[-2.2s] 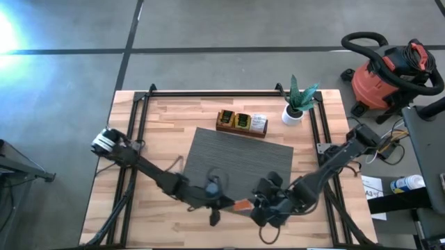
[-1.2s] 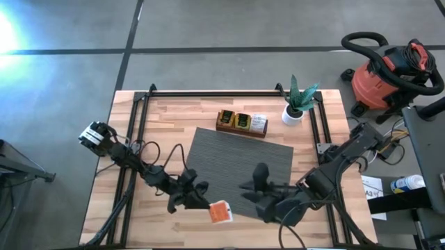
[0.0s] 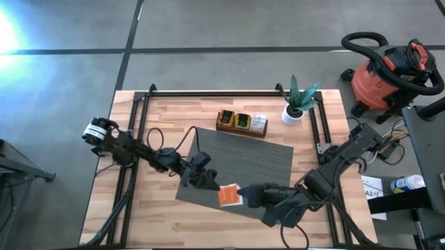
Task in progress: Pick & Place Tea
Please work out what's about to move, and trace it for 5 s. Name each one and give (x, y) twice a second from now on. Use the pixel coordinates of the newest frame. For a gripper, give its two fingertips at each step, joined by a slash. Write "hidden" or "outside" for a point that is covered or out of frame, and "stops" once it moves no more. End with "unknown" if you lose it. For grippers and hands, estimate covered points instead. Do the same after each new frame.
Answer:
orange and white tea packet: (230, 195) (233, 198) (235, 194) (237, 190) (247, 164) (254, 134) (255, 119) hidden hidden hidden hidden
robot's left gripper: (220, 190)/(220, 190) (223, 192)/(223, 192) (226, 187)/(226, 187) (228, 184)/(227, 184) (228, 190)/(226, 192) (226, 193)/(227, 196) (224, 191)/(225, 194) (224, 189)/(225, 192) stops
robot's right gripper: (242, 191)/(239, 191) (241, 193)/(238, 193) (240, 192)/(239, 192) (241, 191)/(240, 191) (251, 168)/(251, 168) (262, 131)/(262, 131) (265, 123)/(265, 123) (263, 122)/(263, 122) (262, 124)/(262, 124) (261, 125)/(261, 125) (258, 124)/(258, 123)

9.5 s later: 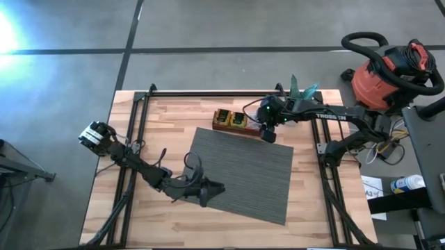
robot's right gripper: (259, 127)/(260, 122) (259, 127)/(259, 125) (259, 121)/(259, 121) (258, 122)/(258, 122) (257, 122)/(257, 122) (255, 125)/(255, 125) (250, 126)/(250, 125) (249, 124)/(249, 118) (249, 121)/(250, 116) (248, 126)/(249, 121) (245, 140)/(246, 135)

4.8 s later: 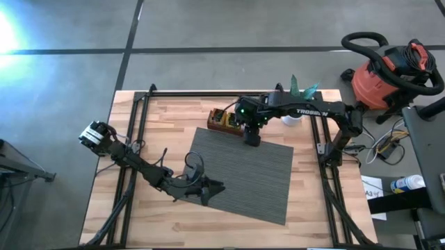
robot's left gripper: (223, 184)/(225, 188) (223, 184)/(225, 188) (223, 184)/(225, 188) (220, 204)/(217, 209) (199, 190)/(193, 197) (200, 162)/(194, 168) (175, 152)/(169, 158) (169, 157)/(163, 162) stops
robot's right gripper: (246, 131)/(247, 126) (245, 149)/(247, 144) (253, 177)/(254, 172) (259, 190)/(260, 187) (261, 195)/(262, 191) (243, 188)/(243, 184) (251, 181)/(250, 178) (270, 174)/(269, 172) (277, 175)/(276, 173) (280, 177)/(279, 175) (284, 159)/(283, 157)

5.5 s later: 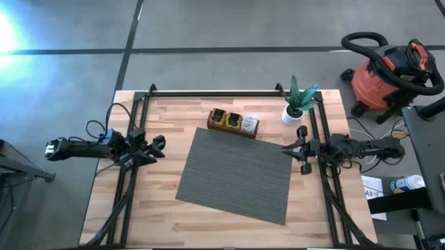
robot's left gripper: (170, 158)/(164, 162) (170, 158)/(164, 162) (170, 158)/(164, 162) (170, 158)/(164, 162) (170, 160)/(166, 167) (177, 144)/(177, 150) stops

